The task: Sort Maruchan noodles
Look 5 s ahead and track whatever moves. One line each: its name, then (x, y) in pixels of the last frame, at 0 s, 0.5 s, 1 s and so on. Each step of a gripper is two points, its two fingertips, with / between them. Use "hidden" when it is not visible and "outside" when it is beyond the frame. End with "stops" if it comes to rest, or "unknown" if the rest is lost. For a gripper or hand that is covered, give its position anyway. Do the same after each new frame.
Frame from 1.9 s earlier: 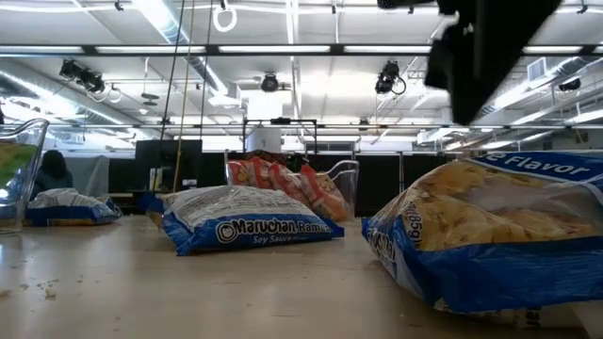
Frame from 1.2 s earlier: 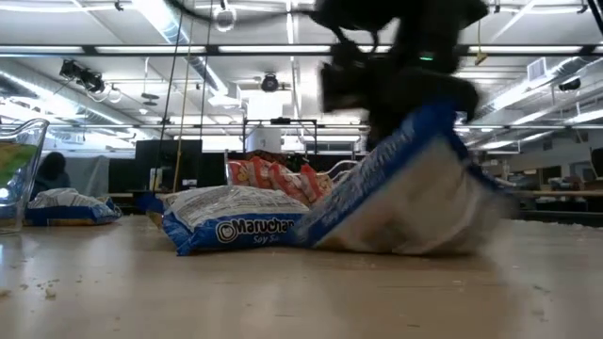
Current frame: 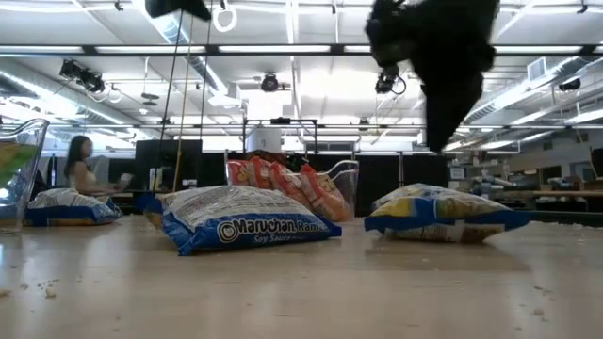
blue Maruchan ramen packet: (446, 214) (463, 214) (489, 214) (518, 215) (467, 211) (473, 212) (464, 209) (494, 153) (546, 36) hidden hidden
blue Maruchan ramen packet: (243, 219) (243, 219) (243, 219) (243, 219) (239, 219) (232, 219) (220, 218) stops
robot's left gripper: (209, 17)/outside (208, 28)/(211, 8) (207, 29)/(209, 9) (207, 29)/(209, 9) (202, 25)/(204, 3) (202, 25)/(204, 3) (202, 25)/(204, 3) (207, 24)/(210, 3) outside outside outside
robot's right gripper: (428, 147)/(434, 151) (384, 196)/(417, 201) (511, 187)/(532, 177) (546, 203)/(533, 193) (442, 166)/(446, 163) (489, 219)/(491, 203) (488, 220)/(488, 211) (520, 102)/(520, 102) outside outside outside

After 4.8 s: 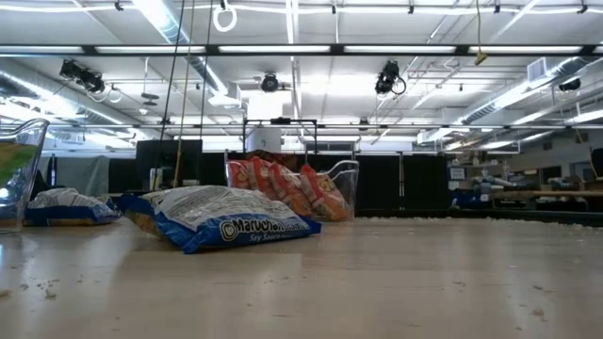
blue Maruchan ramen packet: (220, 218) (220, 218) (220, 218) (220, 218) (249, 173) (297, 99) (371, 27) hidden hidden hidden hidden
clear plastic bin: hidden hidden hidden hidden hidden hidden hidden hidden hidden (590, 150) (575, 149)
robot's left gripper: outside (195, 10)/outside (149, 99)/(154, 91) (139, 128)/(144, 126) (104, 122)/(112, 116) (103, 115)/(110, 106) (134, 88)/(140, 72) (147, 81)/(156, 63) (175, 63)/(188, 41) stops
robot's right gripper: outside outside outside (313, 168)/(299, 150) (262, 240)/(255, 217) (286, 125)/(286, 125) outside outside outside outside outside

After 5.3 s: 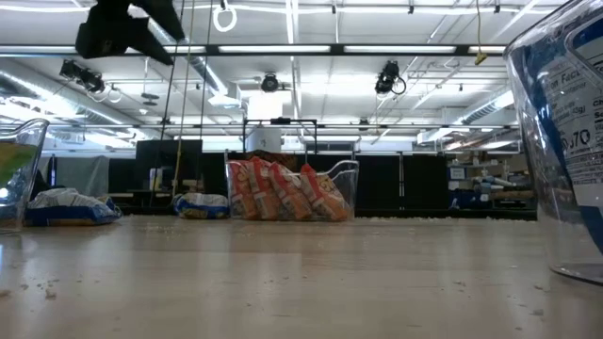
blue Maruchan ramen packet: (203, 205) (203, 205) (204, 205) (206, 205) (207, 202) (205, 143) (214, 50) hidden hidden hidden hidden
robot's left gripper: (175, 61)/(187, 39) (130, 122)/(149, 118) (169, 183)/(192, 168) (169, 215)/(191, 200) (193, 209)/(196, 208) (209, 108)/(209, 107) (211, 13)/(211, 13) outside outside outside outside
robot's right gripper: outside outside outside (413, 2)/(408, 26) (407, 18)/(402, 35) outside/(409, 16) outside/(346, 20) outside outside outside outside

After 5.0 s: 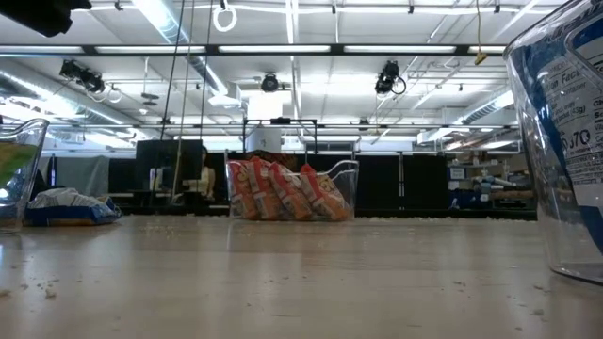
robot's left gripper: outside outside outside (187, 0)/outside (168, 76)/(168, 41) (173, 71)/(174, 35) (173, 72)/(174, 36) (168, 68)/(167, 30) (167, 68)/(167, 29) (162, 64)/(161, 24) (162, 65)/(161, 24)

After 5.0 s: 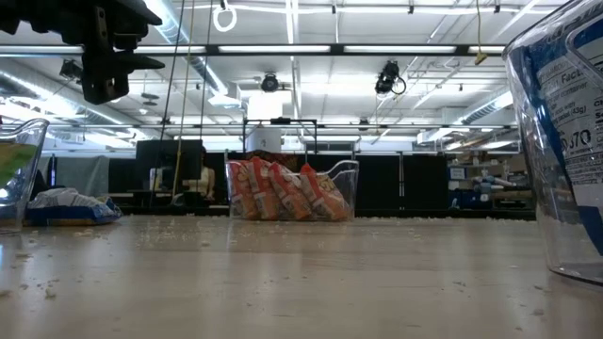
blue Maruchan ramen packet: (72, 208) (72, 208) (72, 208) (72, 208) (72, 208) (72, 208) (72, 208) (90, 191) (229, 24) hidden hidden
robot's left gripper: (162, 64)/(161, 24) (162, 65)/(161, 24) (163, 65)/(162, 25) (155, 58)/(152, 14) (144, 70)/(144, 40) (99, 147)/(118, 139) (96, 201)/(119, 209) (115, 200)/(117, 200) outside outside outside
robot's right gripper: outside outside outside outside outside outside (447, 19)/(460, 37) (411, 27)/(420, 44) outside outside outside

